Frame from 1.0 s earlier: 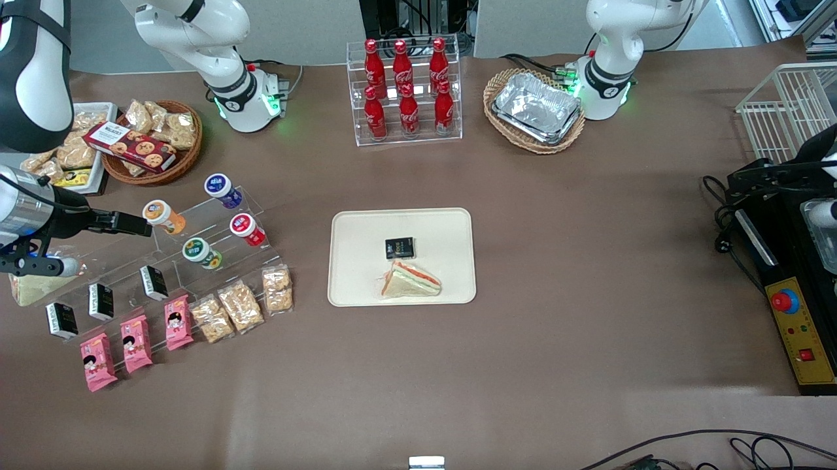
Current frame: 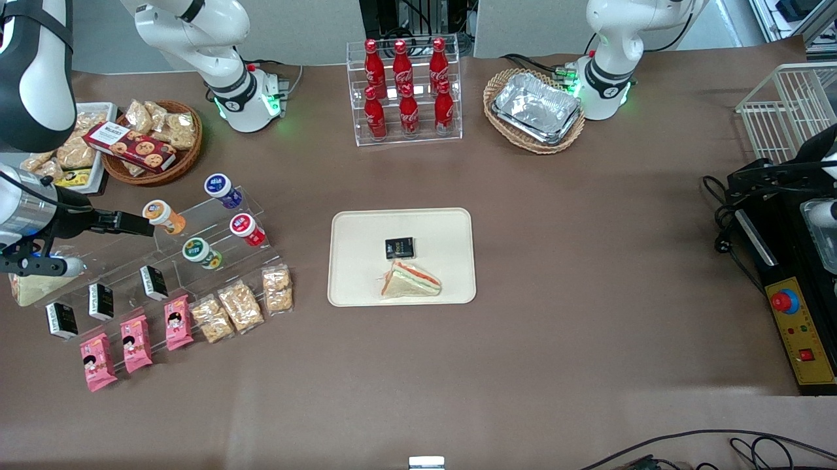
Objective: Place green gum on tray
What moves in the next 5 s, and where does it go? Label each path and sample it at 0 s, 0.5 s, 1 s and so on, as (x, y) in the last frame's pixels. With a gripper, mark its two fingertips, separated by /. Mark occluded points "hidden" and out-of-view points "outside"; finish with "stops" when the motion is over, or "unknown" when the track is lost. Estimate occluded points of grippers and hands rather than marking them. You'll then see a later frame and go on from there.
gripper: (108, 228)/(151, 231) (107, 227)/(150, 230) (113, 219)/(156, 222) (132, 227)/(172, 229) (142, 232)/(182, 234) (159, 241)/(197, 243) (176, 246)/(211, 249) (171, 247)/(205, 249) (177, 248)/(211, 250) (189, 252)/(214, 253) (189, 253)/(210, 254)

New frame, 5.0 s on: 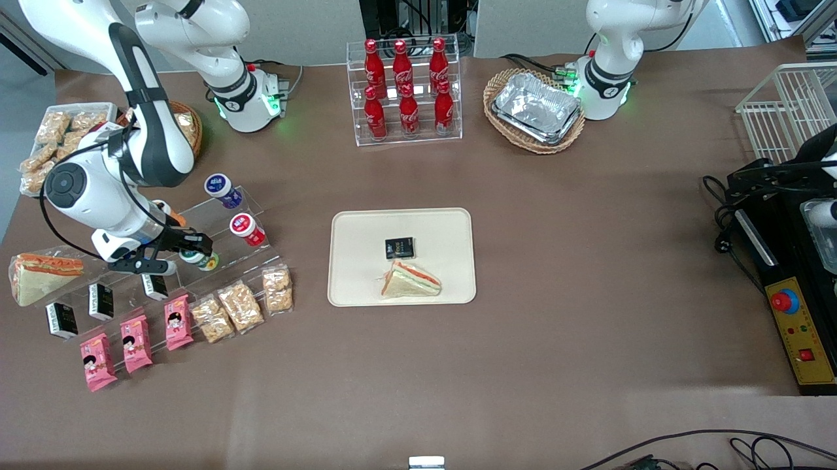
green gum bottle: (199, 256) (172, 243) (143, 217) (247, 211) (315, 219) (334, 225) (348, 231) (354, 236) stops
gripper: (188, 253)/(210, 254) (161, 241)/(185, 241) (130, 212)/(156, 212) (231, 200)/(258, 203) (306, 211)/(330, 215) (324, 218)/(346, 221) (338, 225)/(359, 227) (347, 230)/(367, 232) (340, 230)/(373, 234) (289, 244)/(324, 248) (212, 243)/(251, 250)

